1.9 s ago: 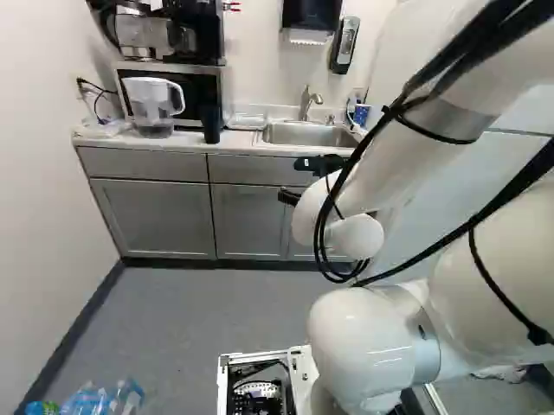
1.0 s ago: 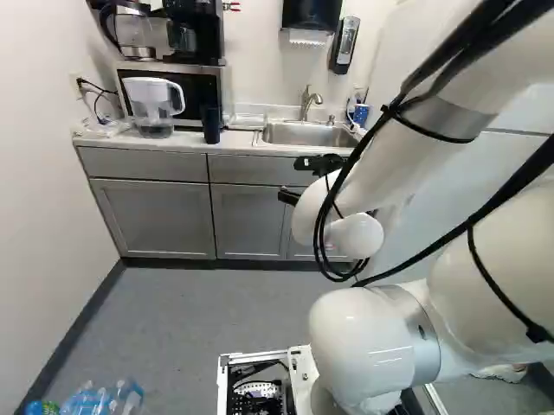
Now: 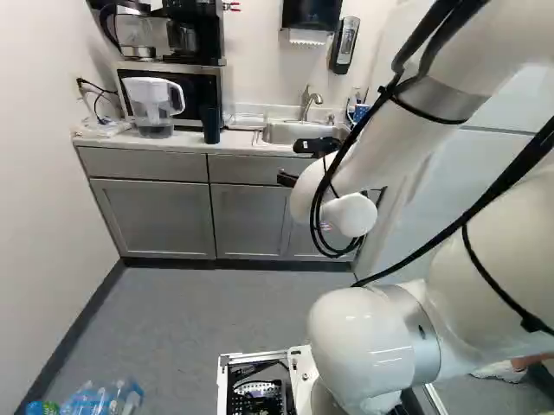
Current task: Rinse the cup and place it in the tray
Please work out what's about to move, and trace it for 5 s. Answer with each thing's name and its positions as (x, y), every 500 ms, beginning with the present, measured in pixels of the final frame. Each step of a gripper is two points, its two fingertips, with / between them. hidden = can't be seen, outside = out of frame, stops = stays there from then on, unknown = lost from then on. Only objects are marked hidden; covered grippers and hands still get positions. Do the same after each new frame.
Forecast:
black robot gripper: (281, 173)/(333, 176) (281, 161)/(333, 164) (281, 150)/(333, 153) (281, 139)/(332, 143) (280, 132)/(332, 135) (279, 125)/(330, 128) (278, 118)/(329, 121) (278, 111)/(328, 114) (277, 104)/(328, 107) (277, 97)/(327, 99) (278, 87)/(327, 90)

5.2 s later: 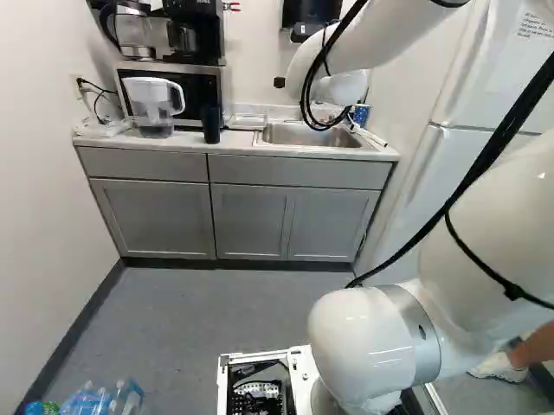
dark blue cup: (210, 124) (210, 124) (210, 124) (210, 124) (208, 125) (202, 126) (189, 129) (177, 132) (165, 137) (154, 143) (148, 149)

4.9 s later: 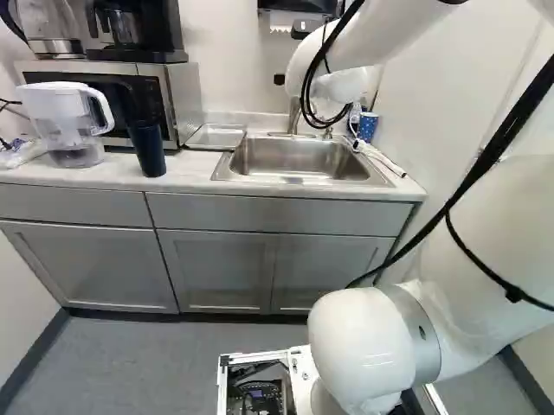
black robot gripper: (278, 80)/(327, 83) (278, 80)/(327, 83) (278, 80)/(327, 83) (278, 82)/(326, 84) (278, 84)/(323, 86) (280, 86)/(322, 88) (280, 89)/(319, 90) (278, 90)/(314, 92) (276, 91)/(311, 92) (275, 89)/(308, 90) (274, 86)/(307, 88)

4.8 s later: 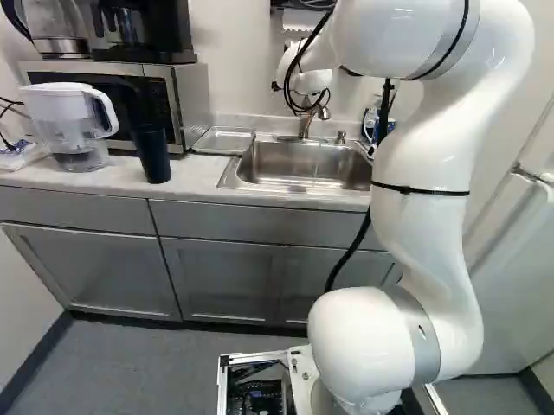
black robot gripper: (274, 86)/(307, 88) (274, 86)/(307, 88) (278, 87)/(312, 89) (286, 89)/(322, 90) (294, 92)/(332, 94) (299, 108)/(340, 110) (301, 131)/(344, 133) (302, 152)/(345, 156) (301, 153)/(343, 156) (287, 152)/(328, 155) (273, 152)/(313, 154)

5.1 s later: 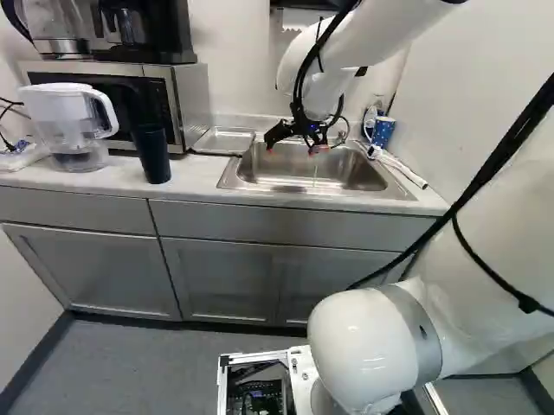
black robot gripper: (270, 152)/(310, 154) (255, 154)/(296, 154) (240, 156)/(281, 154) (223, 158)/(265, 153) (206, 161)/(249, 154) (188, 163)/(233, 155) (172, 165)/(218, 155) (160, 164)/(206, 154) (148, 164)/(195, 153) (140, 163)/(188, 151) (134, 160)/(183, 150)

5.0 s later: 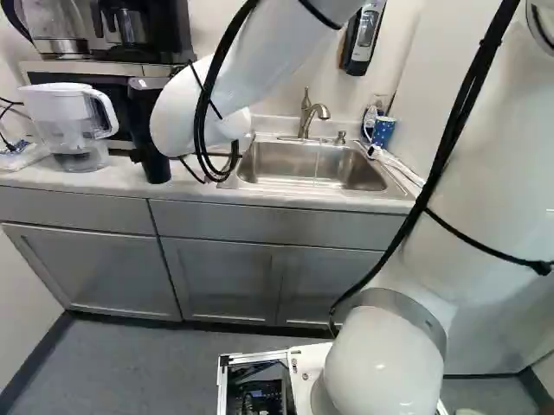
dark blue cup: (152, 154) (152, 154) (152, 154) (152, 154) (153, 153) (156, 150) (158, 148) (177, 136) (197, 123) (215, 115) (233, 108)
black robot gripper: (134, 160)/(183, 150) (127, 160)/(177, 149) (127, 162)/(176, 151) (127, 163)/(175, 153) (129, 163)/(175, 153) (137, 159)/(174, 151) (145, 155)/(174, 150) (161, 141)/(192, 137) (183, 128)/(213, 125) (200, 120)/(230, 119) (218, 113)/(248, 112)

